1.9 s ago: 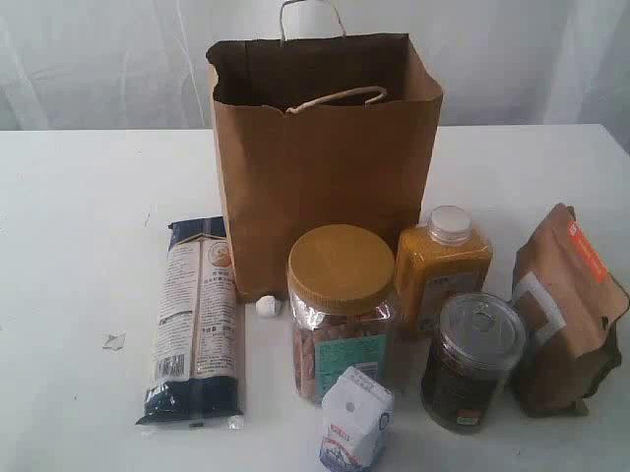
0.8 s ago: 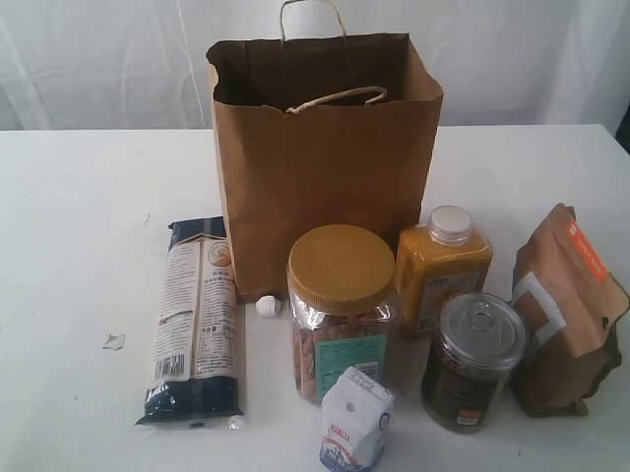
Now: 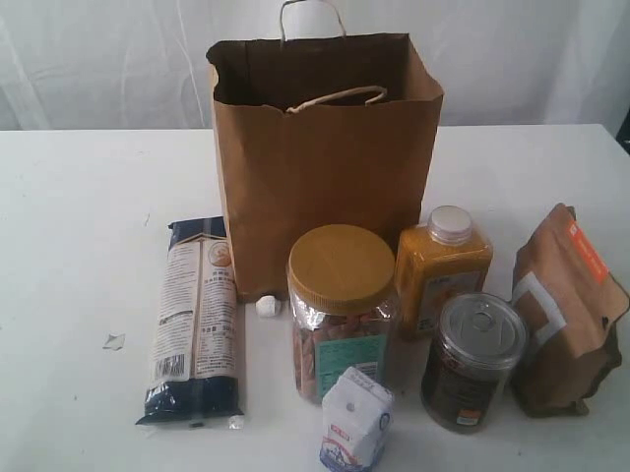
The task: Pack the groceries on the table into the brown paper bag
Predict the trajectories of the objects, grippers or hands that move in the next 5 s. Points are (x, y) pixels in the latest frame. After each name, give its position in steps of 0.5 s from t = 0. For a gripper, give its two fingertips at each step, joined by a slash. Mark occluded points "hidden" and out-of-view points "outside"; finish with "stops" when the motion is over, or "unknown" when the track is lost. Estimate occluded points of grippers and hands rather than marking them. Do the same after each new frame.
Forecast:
dark can with silver lid: (471, 362) (471, 362) (471, 362) (471, 362) (471, 362) (472, 360) (480, 348) (477, 344) (459, 361) (456, 311) (467, 225)
robot's right gripper: outside outside outside (519, 277)/(519, 277) (454, 347)/(505, 278) (459, 351)/(524, 290) (459, 363)/(525, 314) (454, 363)/(513, 317) (432, 375)/(496, 343) (437, 336)/(506, 314) (464, 158)/(536, 165)

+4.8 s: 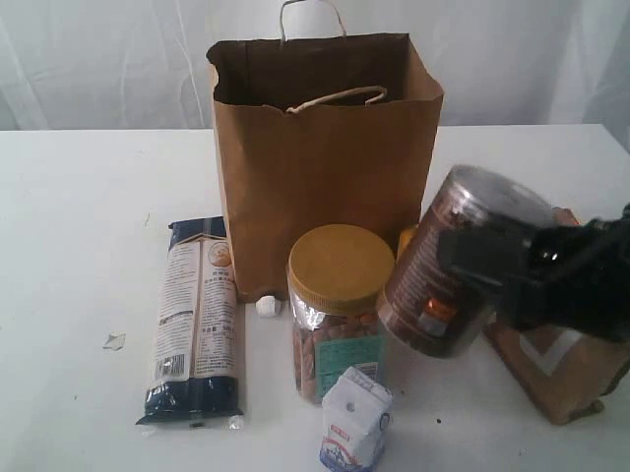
dark can with silver lid: (460, 261) (482, 153) (504, 46) (477, 4) (417, 5) (380, 33) (377, 45) (379, 50) (378, 59) hidden hidden
brown paper bag with handles: (324, 164) (324, 164) (324, 164) (324, 164) (324, 164) (324, 164) (324, 164) (324, 164) (328, 164) (338, 163) (336, 164)
robot's right gripper: (443, 251)/(514, 244) outside outside outside outside outside (346, 10)/outside (348, 27)/(413, 9) (346, 27)/(414, 9) (336, 21)/outside outside

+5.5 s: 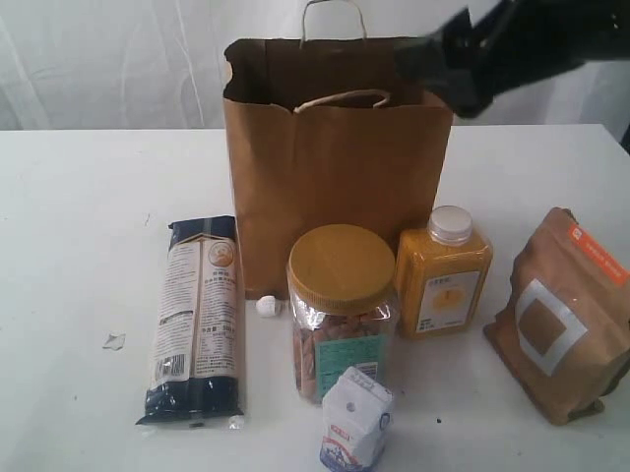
robot's right gripper: (406, 59)/outside (502, 234)/(565, 131) (472, 293)/(508, 197) (466, 266)/(496, 211) (449, 270)/(462, 214) (457, 277)/(467, 218) (480, 262)/(488, 188) (440, 298)/(437, 225) (436, 297)/(440, 229) (449, 289)/(450, 249) (460, 290)/(466, 252)

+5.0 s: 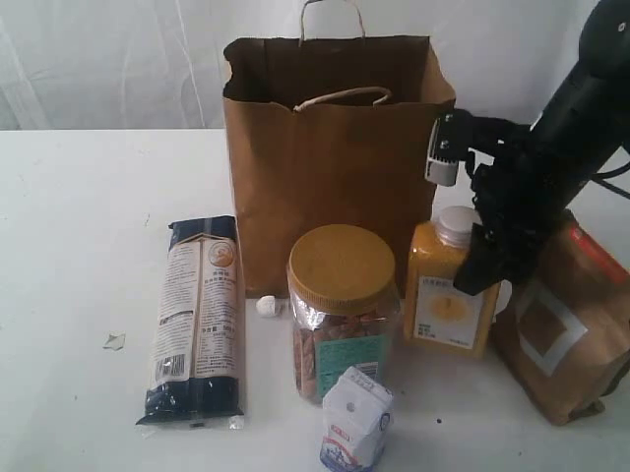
yellow millet bottle: (452, 282) (459, 256) (399, 136) (333, 32) hidden hidden (348, 8) (322, 41) (303, 76) hidden hidden
robot's right gripper: (460, 290)/(466, 252) (466, 259)/(483, 222) (383, 72)/(419, 56) outside outside outside outside (287, 5)/outside (277, 41)/(314, 31) (275, 22)/(325, 14) outside

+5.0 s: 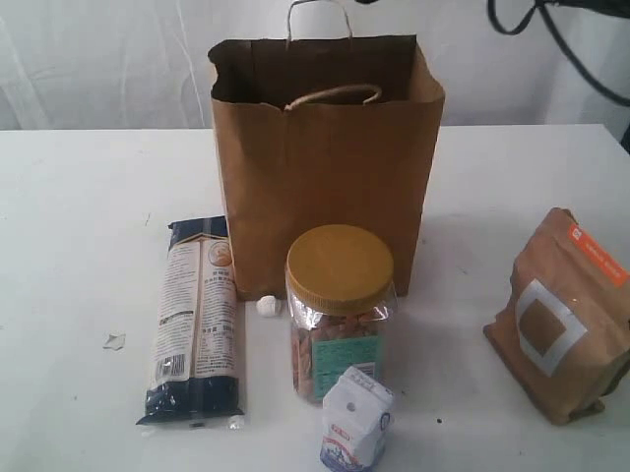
small white and blue milk carton: (355, 421) (355, 421) (355, 421) (352, 423) (325, 441) (298, 458) (281, 470) stops
robot's right gripper: outside (464, 13)/outside (606, 120)/(606, 120) (452, 373)/(452, 373) (353, 430)/(353, 430) (327, 412)/(327, 412) (385, 393)/(385, 393) (422, 368)/(422, 368) (311, 417)/(399, 376) (300, 363)/(400, 335) (291, 363)/(386, 319)

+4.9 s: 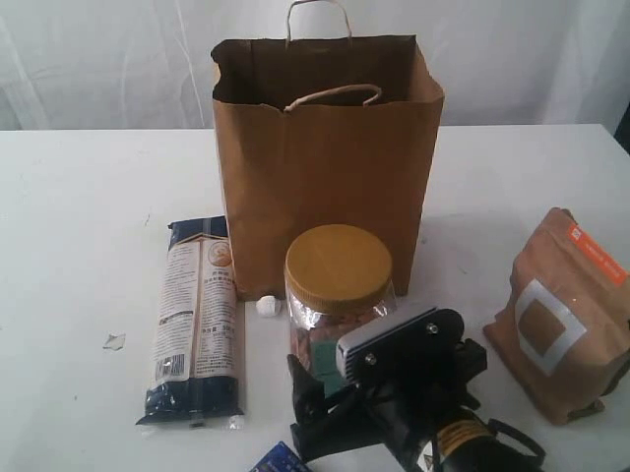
clear nut jar with gold lid: (340, 313) (340, 303) (326, 302) (355, 323) (390, 364) (376, 329) (344, 207) (310, 0) hidden (323, 2) (335, 61)
robot's right gripper: (297, 364)/(392, 320) (304, 337)/(398, 312) (295, 333)/(372, 302) (319, 352)/(401, 325) (371, 382)/(453, 358) (387, 351)/(459, 332) (299, 145)/(401, 119) outside outside outside (284, 7)/outside

